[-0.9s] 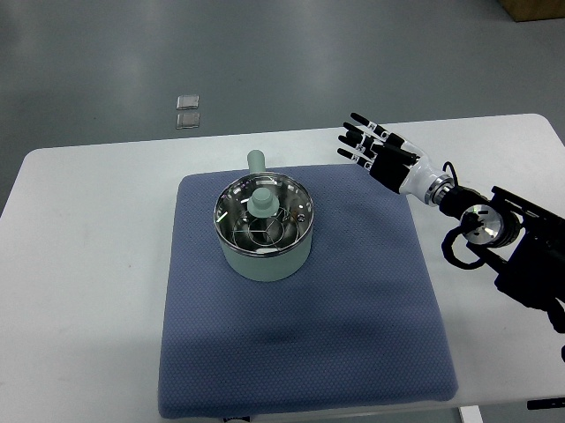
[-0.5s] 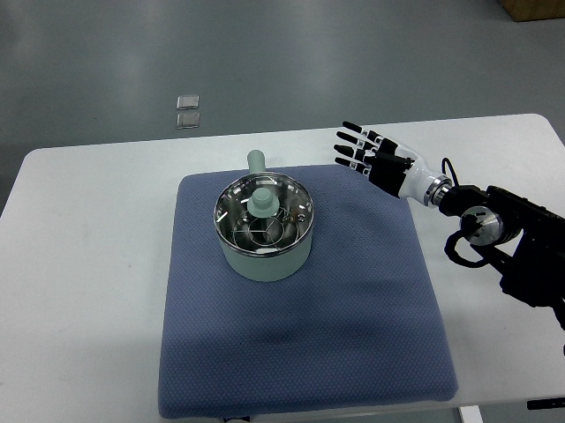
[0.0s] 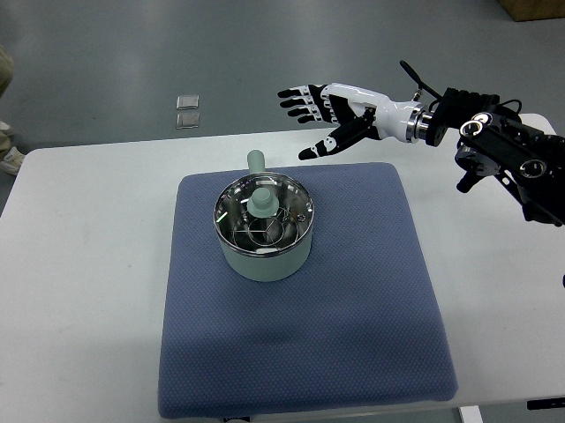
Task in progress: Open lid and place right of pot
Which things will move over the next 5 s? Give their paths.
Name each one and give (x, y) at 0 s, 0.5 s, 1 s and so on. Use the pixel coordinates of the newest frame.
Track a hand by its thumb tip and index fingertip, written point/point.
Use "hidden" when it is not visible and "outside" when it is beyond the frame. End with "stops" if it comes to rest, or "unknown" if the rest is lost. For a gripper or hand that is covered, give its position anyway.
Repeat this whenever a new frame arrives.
glass lid with green knob: (263, 213) (263, 213) (263, 213) (263, 213) (263, 214) (263, 215) (264, 216) (266, 215) (260, 207) (288, 184) (344, 182)
black and white robot hand: (300, 156)/(279, 94) (297, 189)/(234, 146) (288, 201)/(223, 169) (286, 204)/(227, 176) (279, 207)/(231, 189) (276, 207)/(238, 195) (273, 207)/(246, 201) (274, 205)/(251, 202) (267, 196)/(245, 192) (297, 172)/(274, 169) (352, 171)/(331, 167)

